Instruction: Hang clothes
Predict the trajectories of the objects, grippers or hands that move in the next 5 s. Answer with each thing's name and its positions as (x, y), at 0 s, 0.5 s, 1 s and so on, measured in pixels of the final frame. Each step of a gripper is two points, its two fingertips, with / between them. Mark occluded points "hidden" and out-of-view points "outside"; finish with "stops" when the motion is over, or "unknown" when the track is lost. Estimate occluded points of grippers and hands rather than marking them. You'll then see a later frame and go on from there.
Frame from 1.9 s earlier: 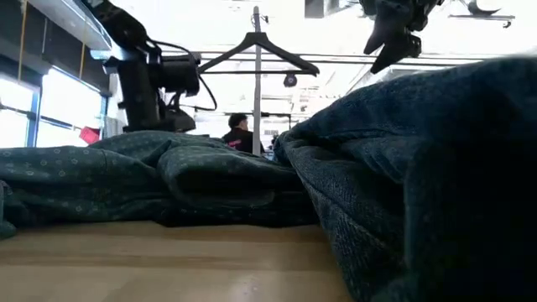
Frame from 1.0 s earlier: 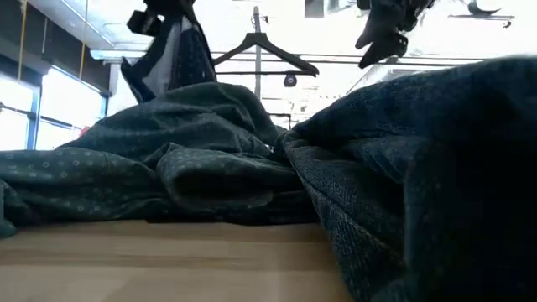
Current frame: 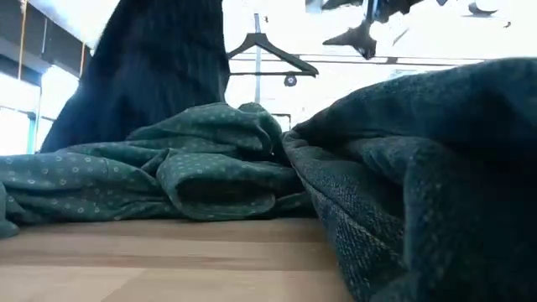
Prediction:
navy patterned shirt: (147, 75) (224, 55) (228, 58) (227, 57) (240, 71) (253, 85) (236, 103) (212, 121) (197, 133) stops
green patterned shirt: (162, 172) (162, 174) (162, 174) (161, 175) (159, 180) (156, 185) stops
left gripper: outside outside outside outside outside outside outside outside (233, 103)/(271, 100) (234, 121)/(264, 117) (238, 130)/(255, 128)
right gripper: (321, 8)/(322, 43) outside outside outside outside outside outside outside (420, 94)/(437, 99) (395, 81)/(408, 91) (383, 75)/(393, 85)

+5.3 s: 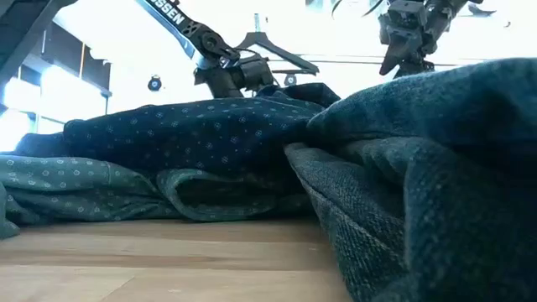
black clothes hanger: hidden (331, 96) (361, 28) (336, 45) (333, 40) (341, 31) (349, 34) (392, 39) (408, 42) (411, 42) (399, 29)
left gripper: (241, 133)/(248, 132) (253, 95)/(259, 94) (258, 55)/(265, 53) (250, 65)/(257, 64) (247, 60)/(253, 59) (251, 52)/(257, 50) (248, 48)/(255, 44) (233, 48)/(243, 40) (249, 103)/(267, 98) (243, 117)/(262, 114) (249, 84)/(257, 82)
right gripper: (380, 74)/(390, 83) (363, 18)/(365, 39) (347, 3)/(357, 24) (342, 0)/(356, 10) (340, 0)/(352, 11) (332, 3)/(338, 15) (329, 7)/(333, 15) (368, 8)/(373, 16) (390, 6)/(395, 13) (400, 0)/(405, 0) (388, 0)/(393, 0)

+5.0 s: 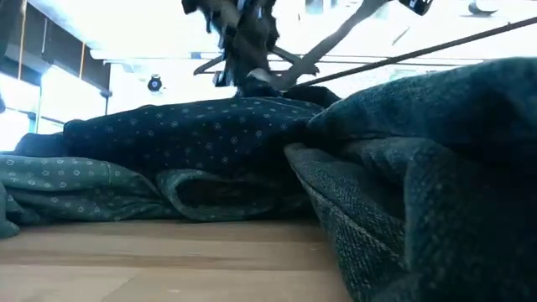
navy patterned shirt: (199, 131) (221, 110) (218, 101) (217, 97) (197, 91) (176, 105) (190, 131) (195, 136) (195, 136) (193, 134) (192, 115)
black clothes hanger: (399, 29) (348, 14) (310, 17) hidden hidden (191, 57) (243, 21) (310, 29) (315, 31) (296, 25) (289, 13)
left gripper: (249, 84)/(257, 82) (258, 15)/(266, 13) outside outside outside outside outside (126, 138)/(151, 138) (128, 140)/(145, 140) (136, 121)/(144, 121) (167, 35)/(174, 35)
right gripper: (388, 0)/(393, 0) outside outside outside outside outside outside (298, 0)/(302, 8) outside outside outside

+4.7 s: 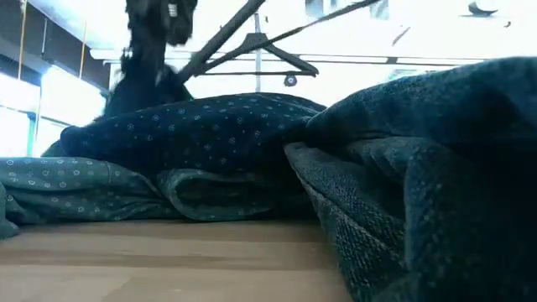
navy patterned shirt: (189, 130) (195, 105) (207, 101) (204, 99) (192, 111) (187, 122) (190, 126) (193, 130) stops
black clothes hanger: (277, 17) (298, 10) (289, 13) (295, 7) (258, 6) (253, 10) (291, 17) (329, 23) (344, 28) (344, 33) (344, 47)
left gripper: (149, 82)/(156, 82) (180, 4)/(186, 4) outside outside (161, 44)/(169, 44) (172, 55)/(180, 55) (189, 74)/(198, 73) (206, 93)/(217, 92) (189, 92)/(203, 95) (148, 78)/(167, 88) (131, 109)/(163, 115)
right gripper: outside outside outside outside outside outside outside outside outside (313, 0)/(317, 4) (289, 28)/(295, 36)

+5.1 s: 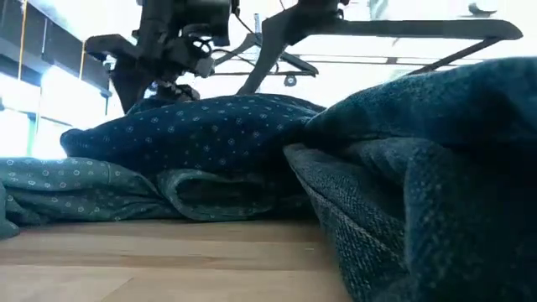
navy patterned shirt: (193, 134) (193, 136) (195, 123) (196, 112) (193, 105) (193, 107) (193, 108) (192, 107) (191, 104) (186, 109) (186, 129)
black clothes hanger: (344, 50) (323, 71) (321, 60) (315, 46) (300, 25) (310, 16) (310, 13) (312, 12) (314, 10) (329, 14) (343, 33)
left gripper: (128, 117)/(164, 122) (151, 128)/(159, 128) (178, 64)/(186, 64) (200, 13)/(206, 13) outside outside (206, 10)/(215, 8) outside outside outside (143, 80)/(149, 78)
right gripper: (284, 35)/(289, 44) (265, 59)/(274, 69) (273, 38)/(280, 47) (279, 22)/(285, 29) outside outside outside outside outside outside (305, 7)/(310, 16)

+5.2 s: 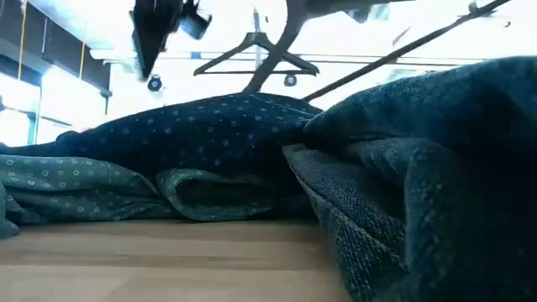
navy patterned shirt: (186, 138) (186, 138) (186, 138) (185, 133) (183, 128) (182, 123) (183, 116) (173, 105) (157, 92) (160, 88) (176, 92)
black clothes hanger: (348, 40) (382, 42) (369, 40) (356, 42) (342, 44) (329, 46) (314, 43) (308, 38) (307, 32) (309, 32) (314, 37)
left gripper: (143, 80)/(149, 78) (44, 119)/(62, 123) (0, 134)/(13, 155) (61, 93)/(72, 106) (121, 52)/(131, 56) (169, 18)/(179, 17) outside outside outside outside outside
right gripper: (305, 7)/(310, 16) (356, 2)/(361, 10) (347, 0)/(352, 2) (333, 1)/(338, 6) (318, 3)/(323, 10) (304, 5)/(309, 14) (291, 6)/(296, 15) (287, 5)/(293, 12) (291, 1)/(296, 7) (298, 1)/(303, 6) (307, 2)/(312, 10)

